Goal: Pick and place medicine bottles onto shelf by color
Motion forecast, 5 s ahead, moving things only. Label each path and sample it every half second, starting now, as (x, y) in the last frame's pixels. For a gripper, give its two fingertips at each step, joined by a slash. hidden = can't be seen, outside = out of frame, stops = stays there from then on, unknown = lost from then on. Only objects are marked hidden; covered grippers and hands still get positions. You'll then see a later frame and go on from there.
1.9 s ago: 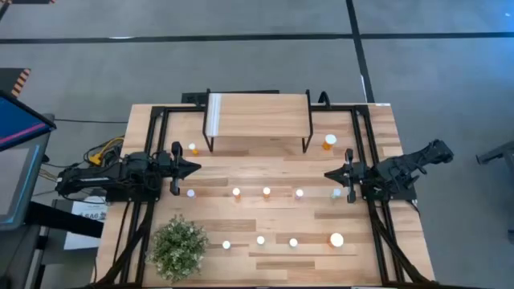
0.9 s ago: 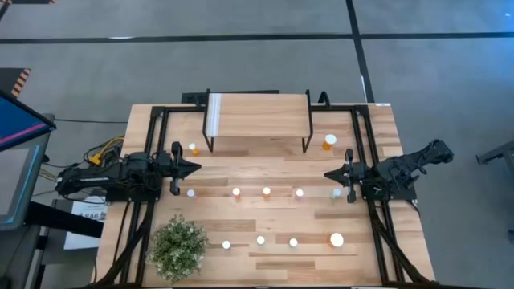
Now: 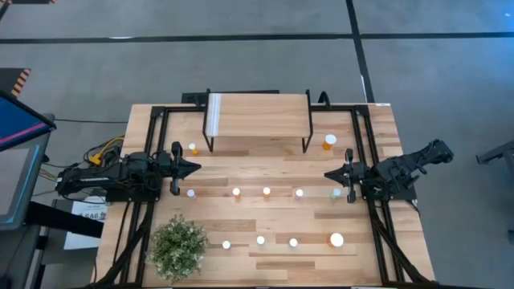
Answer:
robot's left gripper: (201, 167)/(201, 167) (201, 167)/(201, 167) (201, 166)/(201, 166) (196, 156)/(196, 156) (190, 152)/(190, 152) (197, 163)/(197, 163) (194, 152)/(194, 152) (184, 147)/(190, 150) (184, 147)/(192, 152) (185, 149)/(194, 154) (190, 146)/(199, 151)

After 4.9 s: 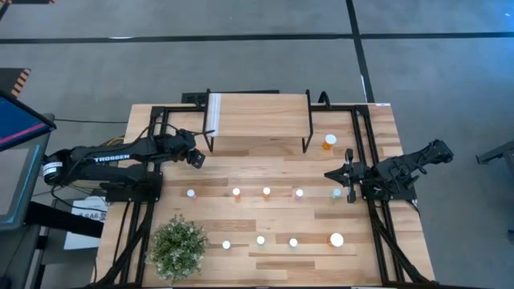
robot's left gripper: (190, 147)/(198, 152) (191, 144)/(199, 149) (190, 144)/(199, 149) (187, 140)/(196, 145) (190, 142)/(199, 146) (192, 143)/(196, 145) (184, 130)/(189, 133) (198, 104)/(203, 107) (218, 101)/(222, 105) stops

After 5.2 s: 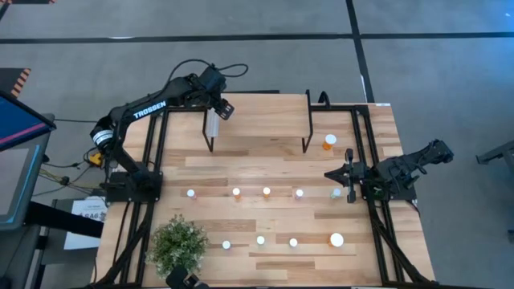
robot's left gripper: (215, 100)/(223, 106) (213, 99)/(221, 105) (202, 93)/(211, 100) (200, 116)/(206, 125) (207, 154)/(208, 165) (209, 169)/(208, 181) stops
robot's right gripper: (324, 176)/(324, 174) (324, 176)/(324, 174) (324, 176)/(324, 173) (324, 176)/(324, 173) (324, 176)/(324, 174) (324, 176)/(324, 173) (327, 171)/(327, 169) (332, 153)/(333, 151) (327, 148)/(329, 145) (332, 143)/(344, 137) (324, 142)/(337, 136)

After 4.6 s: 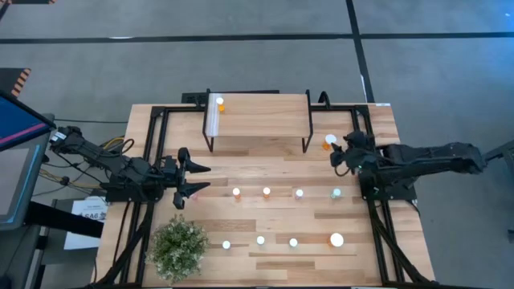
large orange pill bottle: (328, 142) hidden hidden hidden hidden (331, 129) (322, 110) (304, 102) (296, 104) stops
robot's right gripper: (330, 143)/(343, 137) (322, 140)/(335, 135) (320, 141)/(333, 135) (321, 142)/(332, 138) (322, 142)/(330, 138) (324, 129)/(333, 126) (317, 105)/(325, 101) (289, 103)/(297, 98) (285, 106)/(294, 100) (284, 108)/(295, 100) (294, 115)/(305, 104)

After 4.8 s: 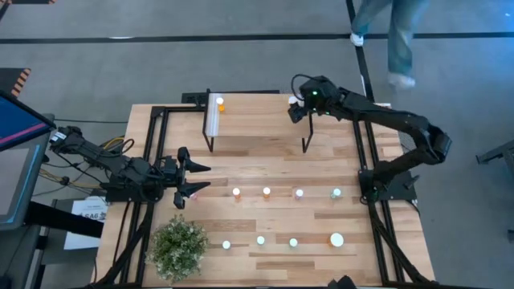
small pink pill bottle: (299, 194) (299, 194) hidden hidden (299, 194) hidden hidden hidden (291, 137) (296, 122) (296, 122)
robot's right gripper: (289, 105)/(302, 97) (293, 161)/(297, 144) (297, 200)/(299, 184) (297, 199)/(300, 183) (297, 199)/(300, 184) (295, 200)/(297, 188) (297, 196)/(298, 190) (285, 185)/(286, 178) (287, 134)/(289, 128) (293, 126)/(296, 120) (293, 125)/(296, 119)

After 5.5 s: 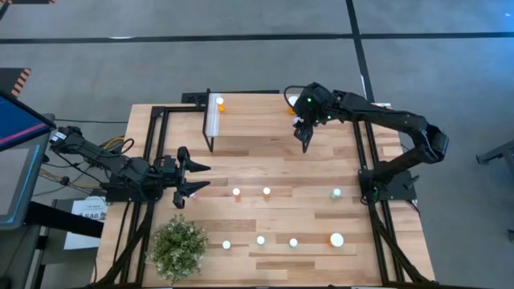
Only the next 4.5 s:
robot's right gripper: (293, 126)/(297, 117) (295, 122)/(300, 113) (300, 139)/(303, 129) (301, 179)/(303, 167) (293, 202)/(292, 189) (293, 205)/(293, 193) (283, 203)/(282, 190) (281, 206)/(281, 194) stops

